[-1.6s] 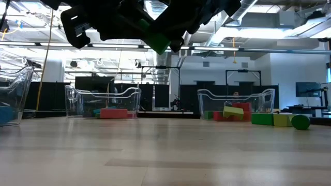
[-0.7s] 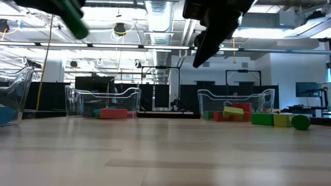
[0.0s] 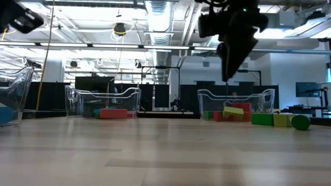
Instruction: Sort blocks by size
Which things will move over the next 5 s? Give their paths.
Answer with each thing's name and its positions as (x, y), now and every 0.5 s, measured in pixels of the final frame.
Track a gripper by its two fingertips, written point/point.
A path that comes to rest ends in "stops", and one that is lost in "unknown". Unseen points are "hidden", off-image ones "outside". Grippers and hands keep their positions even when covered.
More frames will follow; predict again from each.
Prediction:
green arch block: (263, 119) (263, 119) (263, 119) (263, 119) (263, 119) (263, 119) (262, 118) (260, 115) (242, 96) (227, 71) (212, 45)
robot's left gripper: outside outside outside outside outside (4, 28)/outside (16, 7)/outside outside outside (123, 3)/(114, 8) (153, 9)/(146, 16)
robot's right gripper: (229, 77)/(223, 81) (266, 98)/(260, 95) (268, 87)/(270, 84) (266, 90)/(270, 88) (261, 97)/(268, 96) (258, 107)/(266, 106) (260, 123)/(266, 121) (257, 119)/(259, 118) (238, 96)/(239, 98) (219, 70)/(220, 73) (208, 40)/(208, 45)

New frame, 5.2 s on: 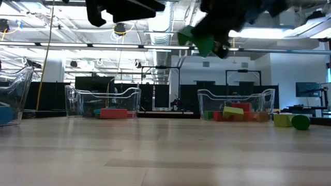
green arch block: (196, 40) (172, 31) (155, 20) (154, 16) (154, 15) (158, 18) (164, 22) (170, 26) (170, 19) (170, 15) (173, 18)
robot's left gripper: (162, 7)/(155, 14) (153, 19)/(141, 25) (147, 15)/(132, 21) (154, 9)/(140, 16) (154, 11)/(143, 16) (152, 16)/(141, 21) (158, 25)/(150, 29) (168, 24)/(164, 25) (169, 16)/(165, 13) (170, 16)/(166, 13) (173, 21)/(170, 19)
robot's right gripper: (193, 34)/(192, 40) (169, 23)/(168, 30) (151, 11)/(151, 18) (148, 6)/(148, 13) (150, 6)/(149, 14) (162, 5)/(159, 25) (193, 13)/(188, 30) (221, 34)/(217, 37) (227, 48)/(225, 48) (204, 46)/(206, 46) (194, 36)/(198, 38)

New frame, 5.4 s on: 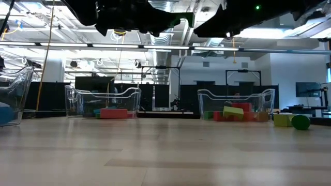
green arch block: (178, 20) (179, 14) (179, 19) (182, 23) (185, 28) (188, 33) (207, 54) (230, 77) (238, 89) (239, 95) (239, 99)
robot's left gripper: (178, 21)/(175, 17) (178, 16)/(176, 13) (178, 20)/(176, 17) (178, 23)/(176, 20) (178, 24)/(175, 21) (178, 28)/(176, 23) (176, 36)/(173, 31) (176, 28)/(167, 20) (171, 22)/(159, 12) (165, 23)/(150, 11) (162, 28)/(145, 17)
robot's right gripper: (194, 34)/(197, 36) (191, 23)/(194, 28) (174, 23)/(179, 26) (180, 27)/(183, 29) (180, 28)/(183, 30) (183, 35)/(186, 37) (202, 58)/(206, 58) (230, 81)/(235, 80) (240, 96)/(247, 96) (236, 92)/(245, 92) (232, 74)/(240, 76)

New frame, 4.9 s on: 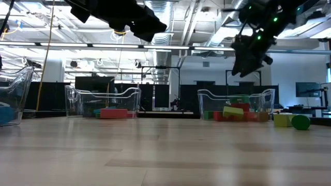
yellow arch block: (284, 120) (284, 120) (284, 120) (284, 120) (284, 120) (284, 120) (283, 120) (244, 82) (215, 49) (203, 25) (190, 5)
robot's left gripper: (163, 27)/(146, 16) (162, 31)/(147, 21) (164, 34)/(150, 26) (165, 38)/(152, 30) (164, 40)/(151, 33) (161, 44)/(148, 37) (163, 43)/(150, 36) (171, 36)/(160, 34) (181, 24)/(178, 27) (183, 9)/(184, 13) (183, 0)/(185, 6)
robot's right gripper: (232, 76)/(240, 78) (243, 72)/(249, 76) (271, 83)/(276, 86) (284, 109)/(290, 106) (279, 113)/(285, 110) (274, 121)/(278, 118) (275, 119)/(276, 118) (245, 89)/(246, 91) (205, 24)/(205, 29) outside/(197, 2) outside

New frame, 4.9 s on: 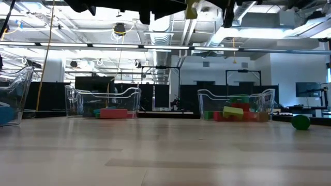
yellow arch block: (193, 5) (180, 4) (179, 3) (179, 3) (180, 4) (190, 18) (205, 38) (211, 64) (214, 91) (216, 107) (216, 107)
robot's left gripper: (183, 1)/(185, 6) (182, 2)/(184, 7) (180, 7)/(182, 11) (180, 8)/(182, 11) (180, 10)/(182, 14) (174, 19)/(177, 20) (201, 39)/(204, 41) (207, 75)/(210, 75) (208, 81)/(212, 80) (210, 82)/(213, 79) (208, 67)/(207, 62)
robot's right gripper: outside outside outside outside outside/(201, 12) (220, 17)/(224, 31) (234, 21)/(238, 35) (259, 28)/(262, 43) (262, 27)/(264, 42) (296, 51)/(290, 60) (319, 78)/(302, 76)

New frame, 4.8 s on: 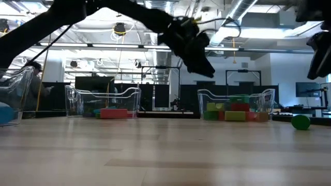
green cylinder block: (300, 122) (300, 122) (300, 122) (300, 122) (300, 122) (299, 122) (293, 122) (285, 122) (275, 121) (250, 113) (214, 75)
robot's left gripper: (211, 76)/(212, 72) (195, 47)/(191, 39) (175, 35)/(168, 21) (167, 11)/outside outside (126, 16)/(120, 7) (125, 29)/(119, 20) (124, 29)/(119, 20) (124, 34)/(118, 25) (136, 46)/(128, 37) (155, 40)/(143, 38)
robot's right gripper: (319, 75)/(309, 77) (313, 87)/(295, 82) (316, 97)/(297, 93) (324, 111)/(303, 106) (323, 118)/(302, 111) (316, 118)/(298, 112) (310, 119)/(294, 114) (292, 127)/(279, 123) (288, 127)/(277, 122) (258, 121)/(253, 119) (213, 82)/(209, 85)

